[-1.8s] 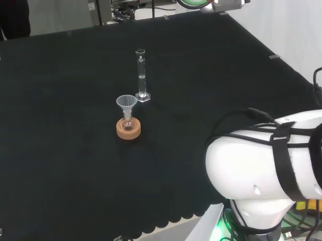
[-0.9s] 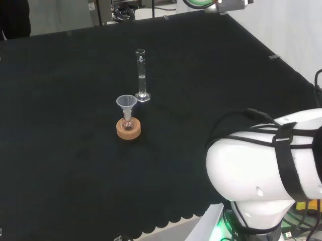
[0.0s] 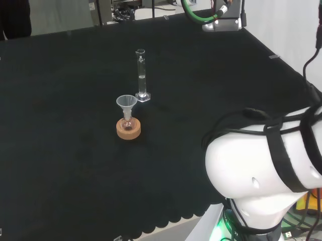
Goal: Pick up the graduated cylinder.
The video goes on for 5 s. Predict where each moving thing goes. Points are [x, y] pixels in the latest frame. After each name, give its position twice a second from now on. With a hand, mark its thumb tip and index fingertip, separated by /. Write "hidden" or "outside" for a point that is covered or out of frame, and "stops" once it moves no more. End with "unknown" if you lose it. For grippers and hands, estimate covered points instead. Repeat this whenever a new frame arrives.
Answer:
five-fingered robot hand: outside outside [167, 25]/[174, 11] [165, 36]/[171, 23] [166, 22]/[174, 10] [165, 20]/[171, 5] [160, 38]/[165, 21] [155, 56]/[159, 38] [149, 67]/[152, 49] [148, 73]/[149, 53] [147, 75]/[147, 53]

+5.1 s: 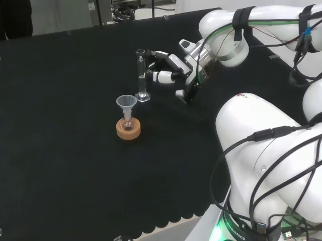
glass graduated cylinder: [142, 76] [142, 76] [142, 76] [142, 76] [142, 76] [142, 76] [142, 76] [142, 76] [142, 75] [143, 75] [147, 65]
five-fingered robot hand: [146, 75]/[146, 53] [144, 76]/[143, 55] [140, 77]/[140, 56] [137, 78]/[137, 57] [136, 79]/[135, 59] [135, 80]/[134, 62] [135, 81]/[134, 65] [136, 81]/[135, 66] [137, 79]/[135, 67] [138, 78]/[136, 67] [141, 69]/[139, 59]

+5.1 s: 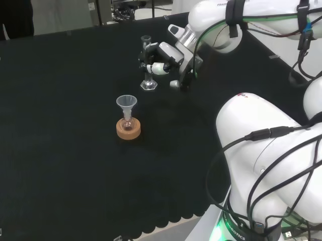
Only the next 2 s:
glass graduated cylinder: [147, 63] [151, 57] [156, 57] [162, 62] [166, 66]
five-fingered robot hand: [141, 67]/[140, 57] [145, 61]/[142, 52] [149, 62]/[147, 53] [155, 67]/[152, 58] [159, 72]/[155, 62]

